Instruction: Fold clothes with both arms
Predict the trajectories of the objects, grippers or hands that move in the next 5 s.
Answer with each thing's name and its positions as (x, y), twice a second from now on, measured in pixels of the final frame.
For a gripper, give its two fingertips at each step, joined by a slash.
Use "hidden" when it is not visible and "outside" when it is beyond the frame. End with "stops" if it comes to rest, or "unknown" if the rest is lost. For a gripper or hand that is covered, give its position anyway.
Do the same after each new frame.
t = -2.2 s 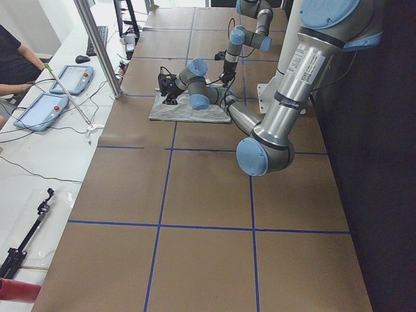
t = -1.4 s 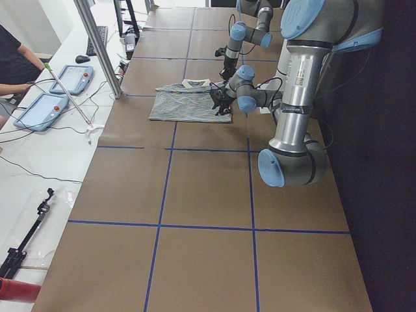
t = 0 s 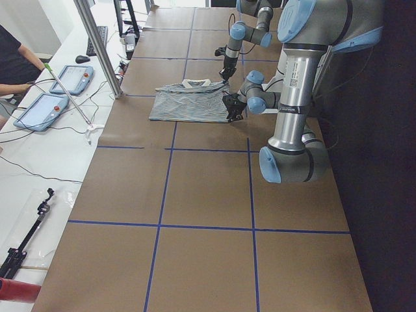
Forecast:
striped shirt: (192, 103) (192, 103) (193, 102) (196, 100) (200, 97) (196, 97) (191, 98) (187, 99) stops
robot's left gripper: (230, 122)/(228, 119) (231, 124)/(229, 120) (231, 120)/(231, 120) (231, 114)/(231, 114) (233, 97)/(233, 97) (209, 91)/(209, 91) (188, 100)/(188, 100) (168, 109)/(168, 108) (163, 110)/(162, 99) (153, 120)/(158, 107) (123, 161)/(138, 147)
robot's right gripper: (225, 84)/(225, 84) (225, 84)/(225, 84) (225, 84)/(225, 84) (225, 83)/(226, 83) (232, 69)/(233, 69) (211, 62)/(211, 62) (190, 69)/(190, 69) (169, 77)/(171, 77) (159, 73)/(168, 68) (165, 53)/(172, 47) (174, 19)/(176, 15)

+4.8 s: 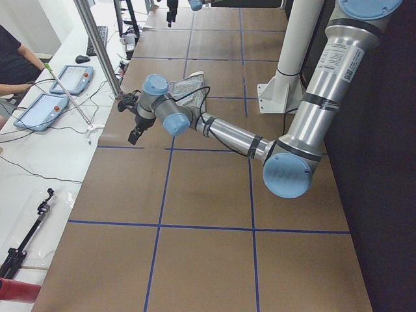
robot's left gripper: (133, 144)/(144, 131) (113, 194)/(130, 176) (135, 209)/(148, 187) (158, 216)/(167, 194) (176, 226)/(184, 204) (180, 223)/(188, 203) (175, 220)/(184, 199) (172, 217)/(181, 196) (180, 219)/(187, 198) (189, 217)/(193, 194) (184, 222)/(189, 198)
robot's right gripper: (171, 29)/(175, 24) (183, 6)/(183, 1) (196, 4)/outside (199, 5)/outside (200, 6)/(200, 1) stops

